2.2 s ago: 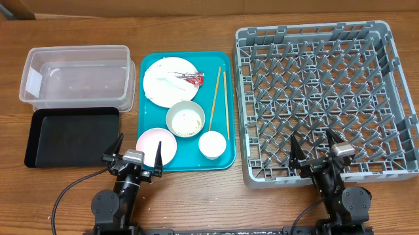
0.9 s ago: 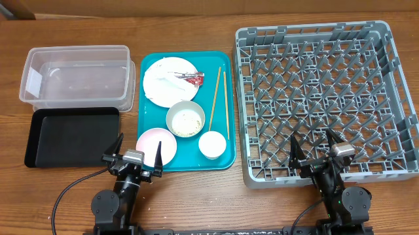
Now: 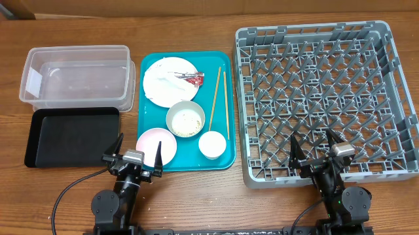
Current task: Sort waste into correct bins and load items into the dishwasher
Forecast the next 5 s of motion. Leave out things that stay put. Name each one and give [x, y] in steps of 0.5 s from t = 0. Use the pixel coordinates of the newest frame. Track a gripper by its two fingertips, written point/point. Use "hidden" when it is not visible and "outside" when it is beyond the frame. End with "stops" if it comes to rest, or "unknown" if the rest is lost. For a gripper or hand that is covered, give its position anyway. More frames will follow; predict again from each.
robot's left gripper: [123, 135]/[159, 142] [123, 135]/[159, 142] [123, 135]/[159, 142] [123, 135]/[159, 142] [123, 135]/[159, 142] [123, 135]/[159, 142] [123, 135]/[159, 142] [125, 130]/[162, 140] [111, 118]/[155, 133] [108, 70]/[152, 84] [158, 43]/[192, 53]
robot's right gripper: [293, 136]/[326, 129] [293, 136]/[326, 129] [293, 136]/[326, 129] [293, 136]/[326, 129] [293, 136]/[326, 129] [293, 136]/[326, 129] [293, 136]/[326, 129] [291, 136]/[325, 127] [310, 133]/[351, 121] [313, 105]/[355, 98] [300, 92]/[338, 90]

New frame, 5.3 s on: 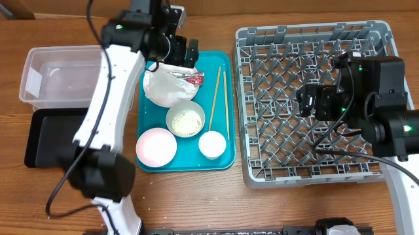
large white paper napkin: [166, 86] [166, 86] [172, 87] [172, 81] [150, 68] [112, 74] [92, 89] [89, 90] stops
robot's left gripper: [163, 54]/[194, 56] [159, 85]/[186, 74] [170, 90]/[177, 87] [177, 76]/[177, 76] [169, 59]/[169, 59] [96, 62]/[110, 53] [108, 57]/[136, 46] [153, 48]/[182, 54] [156, 54]/[180, 62] [157, 58]/[181, 66] [161, 70]/[181, 76]

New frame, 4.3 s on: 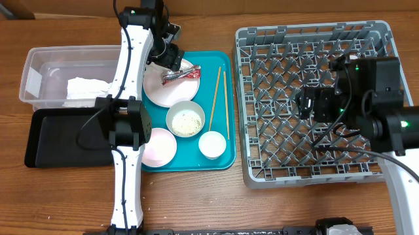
crumpled white paper napkin: [158, 64] hidden hidden hidden [174, 61] [145, 44] [113, 63] [116, 73] [118, 81] stops
red and silver wrapper: [181, 74] [181, 74] [182, 79] [184, 82] [183, 86] stops
robot's left gripper: [157, 60]/[179, 67] [158, 62]/[181, 69] [163, 72]/[180, 77] [170, 77]/[173, 78] [169, 73]/[169, 73] [139, 53]/[139, 53] [109, 70]/[115, 68] [115, 62]/[145, 61] [172, 68]/[195, 83] [177, 83]/[185, 88] [178, 84]/[185, 88]

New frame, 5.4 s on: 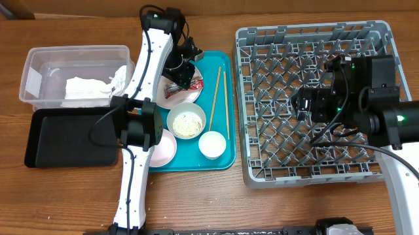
red and silver wrapper: [183, 87] [183, 87] [149, 74] [115, 61] [95, 66] [102, 79] stops
robot's left gripper: [179, 82]/[188, 87] [180, 80]/[189, 85] [185, 91]/[185, 91] [159, 52]/[159, 52] [89, 58]/[97, 56] [82, 72]/[114, 62] [101, 96]/[141, 91] [159, 121]/[188, 128] [193, 135]/[214, 139] [202, 142]/[206, 143] [202, 144]/[207, 145]

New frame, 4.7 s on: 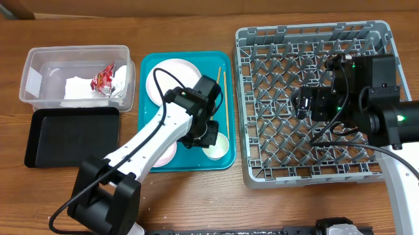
white cup: [215, 146] [217, 147] [220, 129] [223, 110] [227, 96] [230, 96] [233, 95] [265, 105] [275, 140] [271, 152] [267, 152]
robot's left gripper: [202, 143]/[207, 144] [202, 143]/[205, 143] [202, 147]/[202, 147] [217, 109]/[217, 109] [215, 93]/[215, 93] [219, 91]/[219, 91] [223, 93]/[224, 93] [186, 78]/[194, 79] [152, 91]/[172, 90] [147, 92]/[167, 92] [147, 93]/[167, 92]
robot's right gripper: [292, 100]/[328, 99] [292, 102]/[328, 101] [292, 102]/[328, 101] [266, 99]/[290, 93] [256, 102]/[263, 86] [240, 108]/[243, 90] [233, 106]/[236, 92] [262, 106]/[277, 106] [274, 145]/[296, 147] [260, 154]/[286, 154] [253, 152]/[286, 152]

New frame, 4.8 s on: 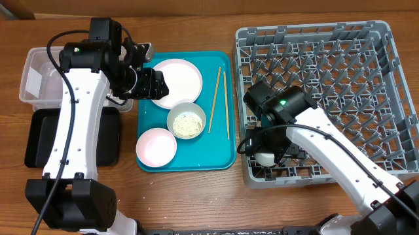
grey bowl with rice: [187, 121] [187, 121] [187, 121] hidden hidden hidden [185, 123] [185, 123] [171, 121] [151, 118] [131, 120]
robot's left gripper: [147, 92]/[167, 92] [152, 96]/[173, 96] [184, 103]/[205, 108] [197, 122]/[208, 125] [196, 130]/[206, 134] [198, 135]/[201, 136] [197, 125]/[207, 128] [199, 132]/[203, 133] [202, 130]/[202, 130] [190, 106]/[190, 106] [149, 114]/[150, 114]
robot's right gripper: [255, 155]/[289, 155] [243, 128]/[278, 128] [264, 104]/[300, 109] [286, 99]/[322, 107] [286, 99]/[322, 107] [286, 99]/[322, 107] [286, 100]/[322, 108] [286, 101]/[322, 108] [286, 101]/[323, 108] [286, 99]/[322, 106] [285, 98]/[322, 104]

